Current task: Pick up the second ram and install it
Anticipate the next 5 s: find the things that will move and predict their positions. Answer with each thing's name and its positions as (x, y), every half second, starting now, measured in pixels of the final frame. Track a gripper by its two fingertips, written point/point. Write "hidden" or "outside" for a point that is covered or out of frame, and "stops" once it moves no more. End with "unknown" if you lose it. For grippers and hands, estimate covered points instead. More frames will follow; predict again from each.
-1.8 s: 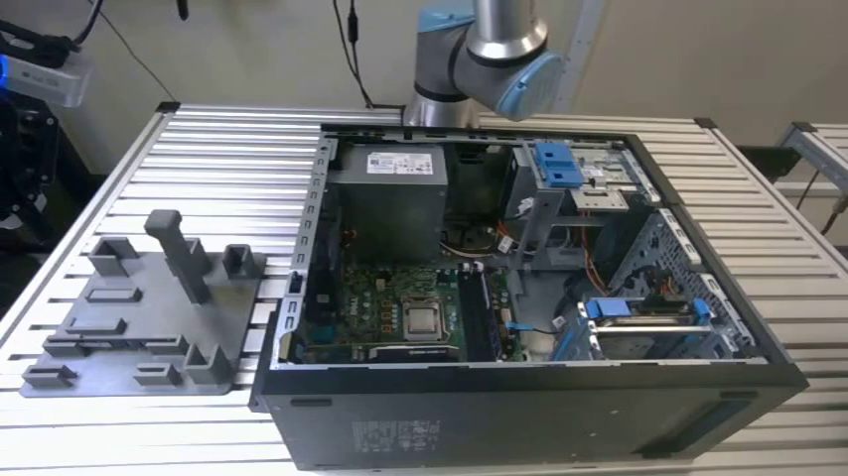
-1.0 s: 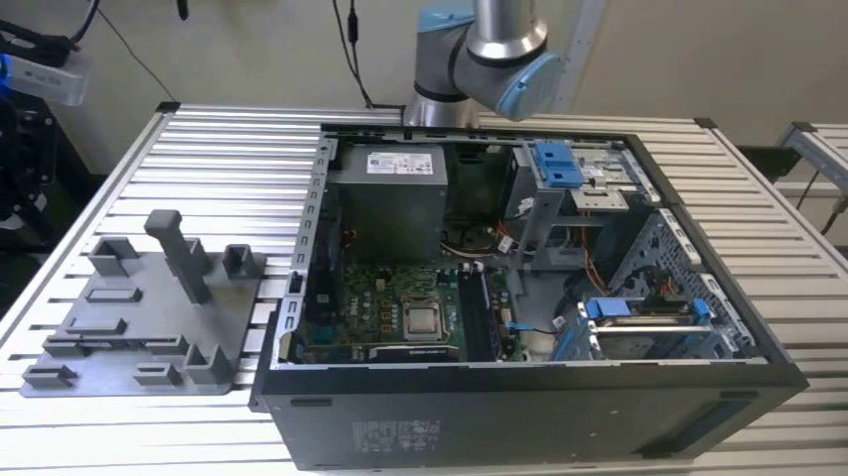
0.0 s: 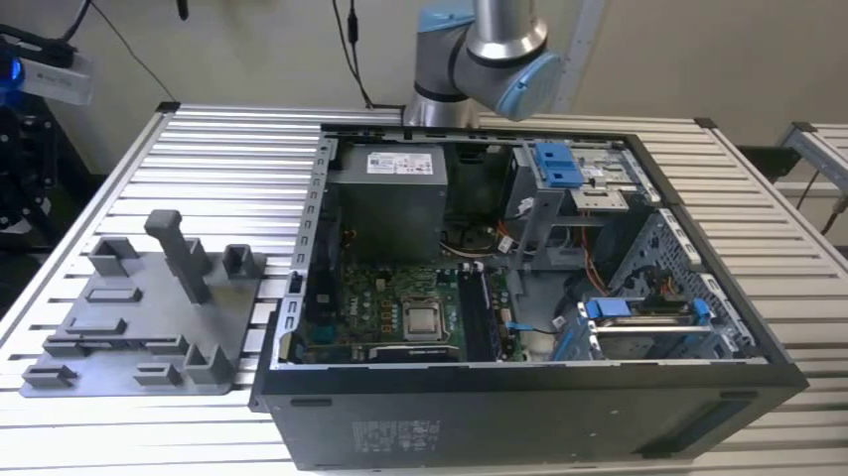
gripper: (47, 244)/(46, 245) (45, 247)/(45, 248) (45, 248)/(45, 248) (51, 241)/(38, 256) (56, 235)/(32, 262) (62, 238)/(34, 269) (68, 244)/(41, 275) (74, 250)/(48, 281) (79, 256)/(54, 287) (84, 262)/(59, 293) (88, 267)/(64, 298)

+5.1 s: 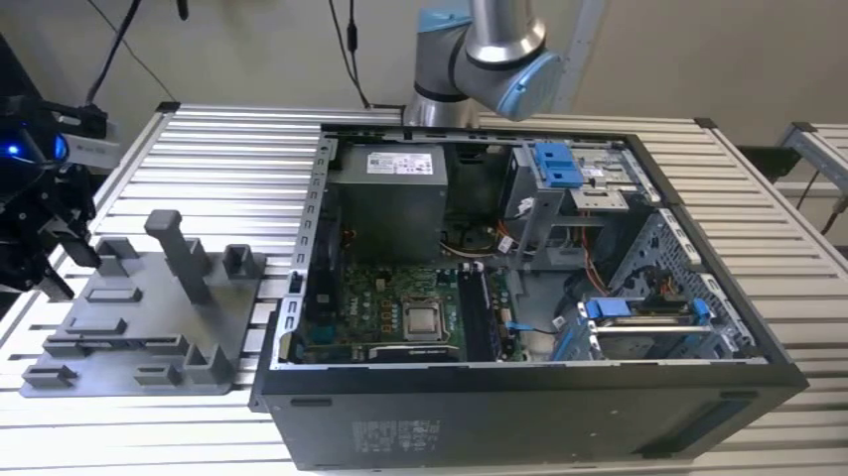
gripper: (88, 268)/(65, 299) (93, 273)/(69, 304) (96, 280)/(73, 311) (98, 289)/(75, 320) (100, 296)/(78, 327) (103, 300)/(82, 331) (106, 305)/(85, 336) (108, 310)/(88, 341) (111, 315)/(91, 346) (112, 320)/(93, 351) (114, 323)/(96, 354)

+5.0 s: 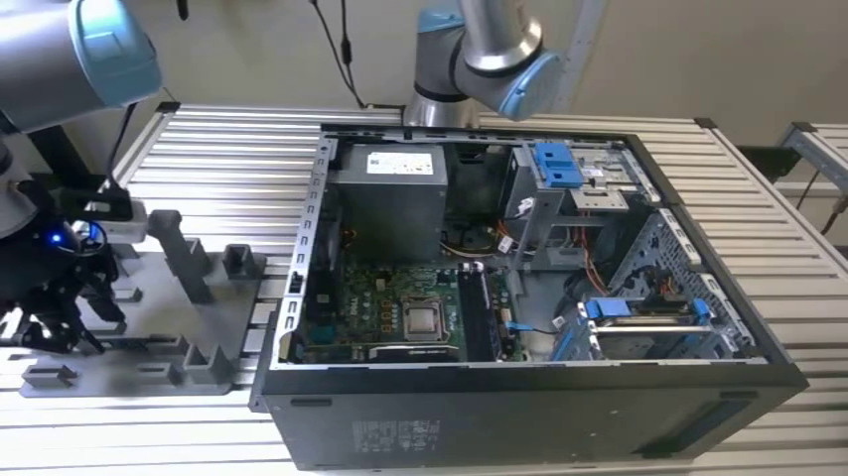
gripper: (114, 323)/(96, 354) (116, 327)/(100, 358) (118, 329)/(102, 360) (118, 330)/(103, 360) (116, 335)/(106, 356) (113, 342)/(110, 348) (112, 344)/(110, 347) (112, 344)/(110, 347) (112, 344)/(110, 347) (111, 343)/(109, 346) (106, 338)/(104, 341)

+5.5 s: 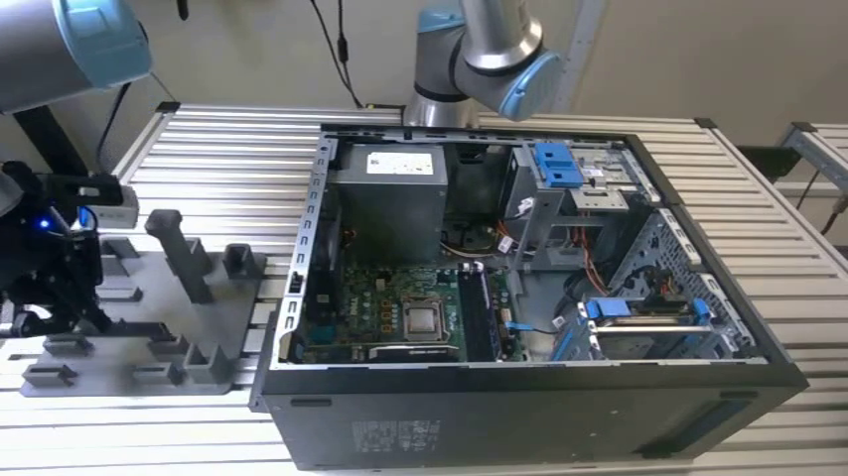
RAM stick: (102, 329) (97, 323) (93, 317) (88, 310) (84, 304) (79, 299) (74, 294) (69, 289) (63, 283) (59, 277) (55, 272)
gripper: (99, 330)/(97, 334) (89, 319)/(87, 322) (81, 310)/(79, 313) (80, 310)/(78, 313) (77, 306)/(75, 309) (72, 301)/(70, 304) (67, 295)/(65, 299) (62, 289)/(60, 293) (57, 283)/(54, 287) (51, 277)/(49, 281) (46, 272)/(43, 275)

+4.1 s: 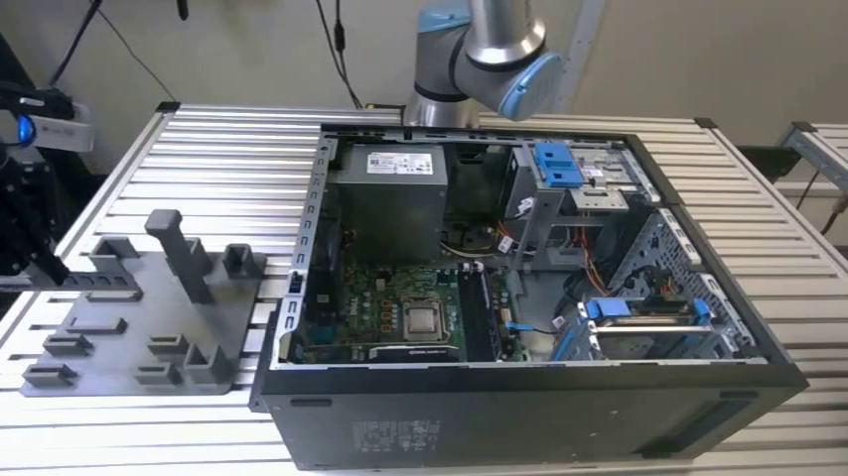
RAM stick: (62, 282) (58, 276) (54, 271) (50, 265) (45, 259) (40, 253) (34, 247) (29, 240) (23, 233) (18, 226) (12, 218)
gripper: (55, 282)/(53, 286) (50, 276)/(48, 280) (45, 271)/(42, 274) (40, 265)/(37, 269) (35, 260)/(32, 263) (29, 253)/(26, 257) (24, 247)/(21, 251) (18, 241)/(15, 244) (12, 234)/(8, 237) (5, 227)/(2, 230) outside

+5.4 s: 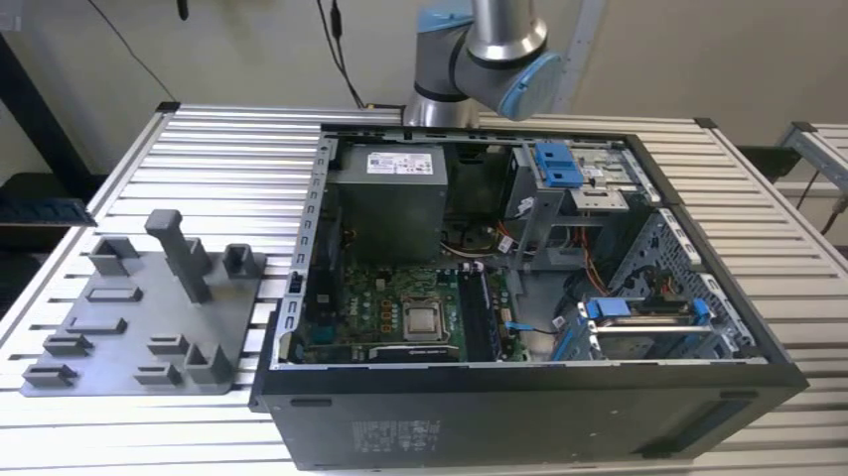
RAM stick: (8, 212) (4, 205) (2, 201) (0, 200) (0, 196) (1, 195) (4, 194) (9, 194) (18, 195) (27, 196) (36, 196)
gripper: outside outside outside outside outside outside outside outside (5, 196)/(1, 199) (15, 196)/(11, 199) (25, 196)/(21, 199)

